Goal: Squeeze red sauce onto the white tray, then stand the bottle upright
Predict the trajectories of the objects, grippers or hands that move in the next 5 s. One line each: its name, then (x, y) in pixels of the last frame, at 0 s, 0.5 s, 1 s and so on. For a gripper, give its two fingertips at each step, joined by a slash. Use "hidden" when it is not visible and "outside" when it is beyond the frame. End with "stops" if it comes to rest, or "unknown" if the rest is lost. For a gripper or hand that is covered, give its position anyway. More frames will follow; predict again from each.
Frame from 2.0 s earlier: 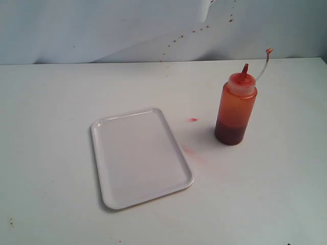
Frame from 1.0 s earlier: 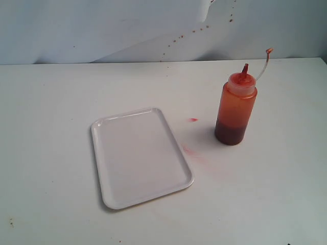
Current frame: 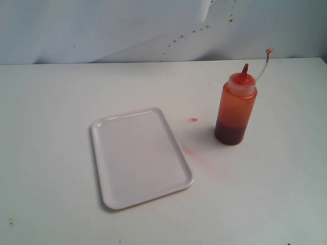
robot's left gripper: outside outside outside (80, 130)/(80, 130) (134, 122)/(134, 122) (164, 99)/(164, 99) (159, 96)/(176, 119) (166, 82)/(188, 109) (201, 109)/(221, 134) (211, 111)/(236, 133) (220, 112)/(248, 135)

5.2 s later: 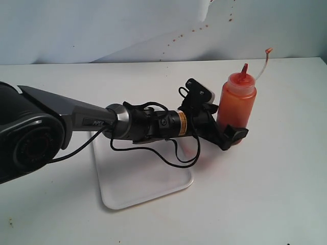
red sauce squeeze bottle: (236, 109) (236, 109) (236, 109) (236, 109) (241, 106) (247, 103) (248, 99) (209, 87) (129, 67) (78, 59) (73, 65)
robot's left gripper: (219, 110)/(247, 132) (218, 110)/(246, 132) (224, 114)/(252, 136) (225, 115)/(253, 138) (229, 118)/(248, 134) (237, 117)/(253, 138) (237, 114)/(253, 137) (212, 113)/(229, 138) (124, 91)/(148, 109) (72, 79)/(101, 99) (62, 85)/(91, 106)

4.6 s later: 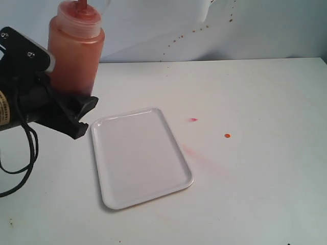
red sauce squeeze bottle: (73, 60) (73, 66) (80, 85) (80, 85) (80, 84) (80, 83) (75, 76) (70, 69) (65, 71) (60, 75) (58, 86)
robot's left gripper: (67, 80)/(97, 101) (62, 85)/(91, 107) (64, 96)/(88, 123) (64, 96)/(88, 123) (64, 96)/(88, 123) (67, 95)/(90, 123) (58, 97)/(77, 129) (44, 64)/(55, 101) (22, 33)/(26, 72) (23, 42)/(20, 77) (22, 45)/(16, 80)
robot's right gripper: outside outside outside outside outside outside outside outside (262, 24)/(262, 24) (232, 21)/(232, 21) (231, 23)/(231, 23)

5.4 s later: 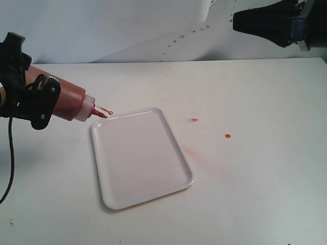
red sauce squeeze bottle: (56, 95) (72, 96) (71, 96) (70, 97) (68, 99) (74, 102) (74, 103) (75, 103) (76, 104) stops
robot's left gripper: (25, 59)/(14, 91) (42, 57)/(30, 89) (43, 57)/(29, 89) (43, 57)/(29, 89) (46, 59)/(29, 89) (55, 62)/(36, 91) (55, 62)/(36, 91) (56, 63)/(37, 91) (59, 64)/(39, 92) stops
robot's right gripper: (231, 23)/(231, 23) (180, 77)/(186, 70) (143, 123)/(166, 80) (106, 108)/(134, 65) (83, 112)/(111, 74) (85, 120)/(111, 82) (81, 129)/(108, 91) (70, 131)/(97, 94) (63, 130)/(92, 92) (69, 121)/(88, 96) (69, 121)/(88, 96)

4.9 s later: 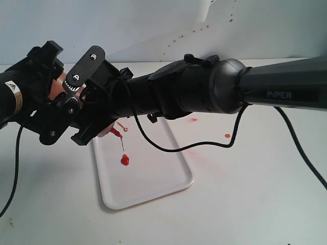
red sauce squeeze bottle: (77, 103) (77, 103) (77, 103) (77, 103) (77, 103) (77, 103) (77, 103) (77, 104) (77, 107) (77, 82) (81, 65)
robot's left gripper: (60, 63)/(40, 91) (60, 64)/(40, 91) (60, 64)/(40, 91) (60, 64)/(40, 91) (60, 64)/(40, 91) (60, 64)/(40, 91) (60, 64)/(40, 91) (60, 64)/(40, 91) (56, 71)/(39, 102) (37, 58)/(47, 97) (44, 61)/(70, 95)
robot's right gripper: (69, 121)/(88, 96) (67, 125)/(97, 88) (66, 127)/(96, 89) (64, 126)/(96, 90) (61, 128)/(93, 93) (66, 123)/(87, 99) (67, 122)/(87, 99) (66, 128)/(96, 89) (167, 157)/(185, 106) (250, 110)/(305, 68) (273, 124)/outside

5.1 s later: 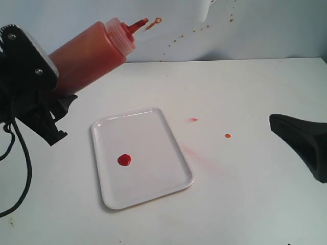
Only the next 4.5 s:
red sauce squeeze bottle: (82, 62) (79, 54) (76, 45) (98, 33) (139, 41) (170, 63) (190, 87) (219, 108) (234, 115) (234, 114)
robot's left gripper: (49, 63)/(75, 97) (57, 67)/(82, 100) (53, 59)/(81, 92) (83, 51)/(111, 91) (135, 60)/(156, 104) (170, 93)/(183, 135) (185, 118)/(192, 160) (222, 141)/(235, 190) (218, 139)/(233, 185) (219, 138)/(233, 185)
robot's right gripper: (270, 122)/outside (264, 114)/(325, 77) (259, 103)/(312, 93) (243, 95)/(289, 76) (173, 123)/(217, 75) (172, 119)/(219, 62) (172, 119)/(220, 62) (173, 119)/(221, 67) (181, 115)/(212, 82) (181, 113)/(212, 80)

